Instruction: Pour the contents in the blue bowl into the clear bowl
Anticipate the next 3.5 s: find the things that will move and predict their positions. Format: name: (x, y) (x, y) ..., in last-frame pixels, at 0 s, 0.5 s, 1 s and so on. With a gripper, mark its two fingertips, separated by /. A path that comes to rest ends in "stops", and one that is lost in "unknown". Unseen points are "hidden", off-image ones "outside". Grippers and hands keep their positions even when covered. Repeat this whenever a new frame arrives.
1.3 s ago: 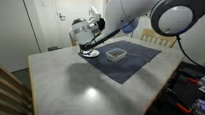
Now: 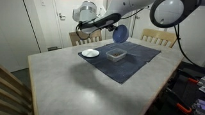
blue bowl: (121, 34) (118, 35) (116, 35) (114, 37) (114, 39) (116, 41) (119, 43) (122, 44)
gripper: (117, 28)/(117, 28) (114, 27)/(114, 28) (115, 27)/(115, 28) (113, 31)/(114, 31) (114, 34)/(114, 34) (118, 36)/(118, 36) (121, 37)/(121, 37) (124, 36)/(122, 38)

